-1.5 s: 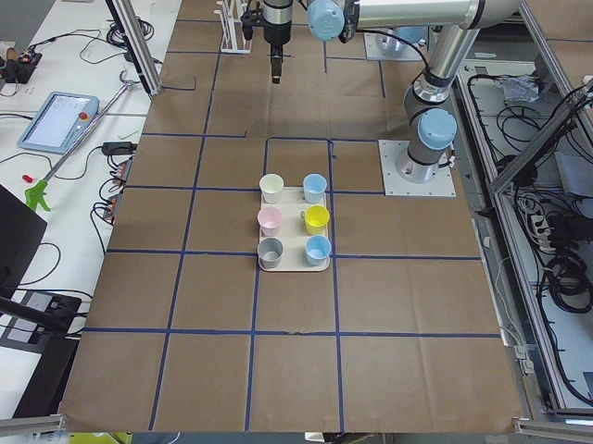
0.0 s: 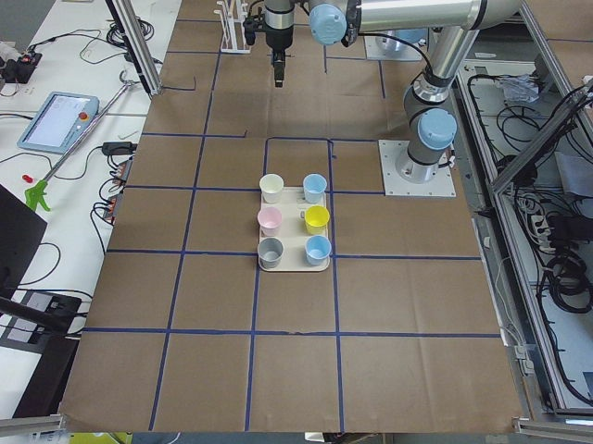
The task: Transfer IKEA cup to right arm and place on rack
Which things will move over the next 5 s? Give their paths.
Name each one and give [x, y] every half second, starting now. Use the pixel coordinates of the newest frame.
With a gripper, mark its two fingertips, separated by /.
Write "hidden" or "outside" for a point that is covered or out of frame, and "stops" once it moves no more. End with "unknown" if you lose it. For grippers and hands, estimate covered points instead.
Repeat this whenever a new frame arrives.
cream white cup: [271, 188] [271, 188] [271, 188] [271, 188] [271, 188] [271, 189] [273, 190] [274, 192] [259, 164] [239, 128] [237, 89]
robot's left gripper: [279, 87]/[279, 69] [274, 113]/[275, 93] [273, 146]/[274, 123] [266, 167]/[267, 145] [267, 184]/[268, 163] [273, 189]/[273, 168] [275, 187]/[275, 171] [275, 182]/[275, 181] [269, 168]/[269, 168] [244, 121]/[245, 120] [236, 73]/[237, 72]
robot's right gripper: outside outside outside outside outside outside outside outside outside/[249, 8] outside/[254, 13] [246, 4]/[259, 22]

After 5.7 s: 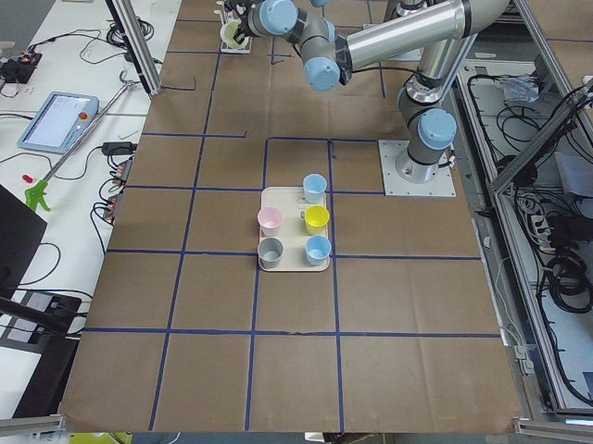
cream white cup: [233, 34] [243, 31] [252, 27] [253, 27] [253, 27] [253, 27] [253, 27] [253, 27] [254, 27] [253, 25] [241, 17]
robot's left gripper: [242, 28]/[242, 27] [253, 29]/[254, 29] [264, 22]/[264, 22] [264, 22]/[265, 21] [264, 22]/[265, 21] [264, 22]/[265, 21] [264, 22]/[265, 21] [264, 21]/[265, 20] [261, 22]/[266, 17] [249, 37]/[266, 16] [237, 65]/[249, 41]
robot's right gripper: [245, 2]/[258, 24] [244, 1]/[258, 23] [247, 5]/[261, 27] [249, 9]/[264, 30] [247, 8]/[262, 30] [245, 12]/[259, 34] [245, 15]/[259, 36] [246, 19]/[257, 35] [246, 19]/[257, 34] [245, 16]/[255, 32] [232, 2]/[240, 18]

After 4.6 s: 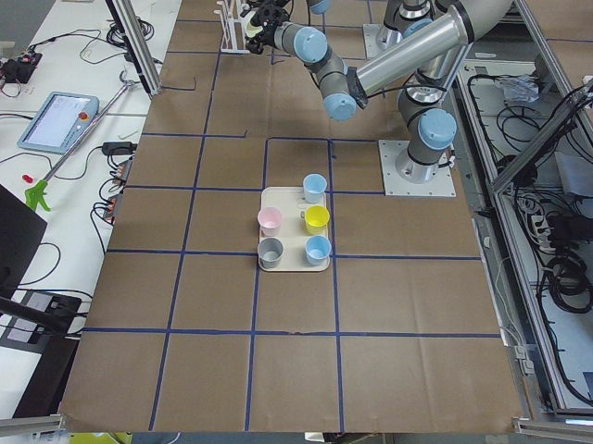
cream white cup: [253, 25] [236, 14] [223, 6] [214, 1] hidden hidden hidden [214, 3] [216, 10] [218, 16] [220, 20]
robot's left gripper: [245, 44]/[261, 21] [233, 73]/[243, 48] [234, 79]/[236, 55] [264, 75]/[263, 55] [291, 81]/[289, 62] [303, 122]/[301, 101] [305, 161]/[304, 139] [308, 177]/[307, 156] [312, 184]/[311, 163] [316, 187]/[315, 169] [315, 180]/[315, 178]
robot's right gripper: [242, 14]/[253, 30] outside/[234, 13] outside outside outside outside outside outside [215, 5]/outside [215, 5]/outside outside

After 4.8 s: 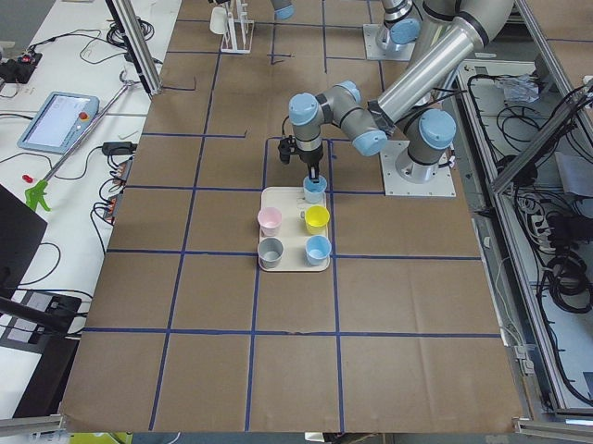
light blue cup: [314, 189] [307, 184] [288, 159] [257, 116] [229, 68] [222, 37] [230, 31] [237, 28] [240, 27] [243, 27] [245, 27]
robot's left gripper: [317, 184]/[316, 174] [311, 178]/[311, 177] [289, 155]/[289, 155] [247, 92]/[247, 91] [229, 42]/[230, 41] [232, 32]/[233, 31] [241, 29]/[242, 29] [250, 25]/[251, 25] [256, 24]/[257, 24] stops
robot's right gripper: outside outside outside outside outside outside outside/[251, 6] outside/[256, 14] outside/[258, 20] [247, 3]/[260, 26] [244, 5]/[257, 28]

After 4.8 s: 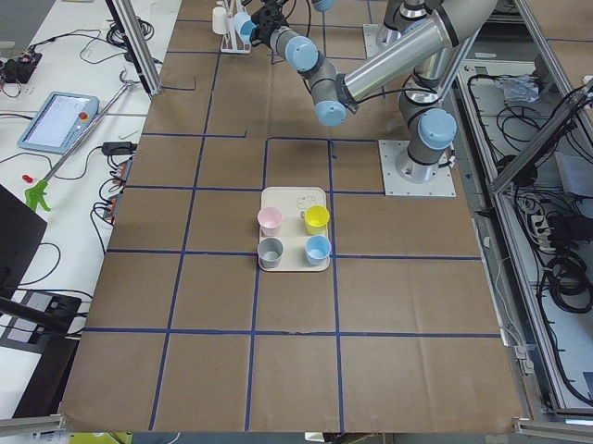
robot's left gripper: [257, 24]/[258, 23] [257, 24]/[258, 23] [257, 24]/[258, 23] [257, 23]/[258, 23] [257, 23]/[258, 22] [249, 31]/[263, 17] [239, 44]/[257, 23] [225, 66]/[237, 42] [229, 83]/[231, 59] [263, 78]/[262, 57] [278, 79]/[276, 59]
robot's right gripper: [246, 5]/[259, 27] [242, 6]/[255, 29] [238, 13]/[252, 34] [238, 17]/[251, 37] [239, 21]/[250, 37] [239, 21]/[249, 36] [238, 19]/[248, 35] [227, 4]/[236, 20] outside outside outside

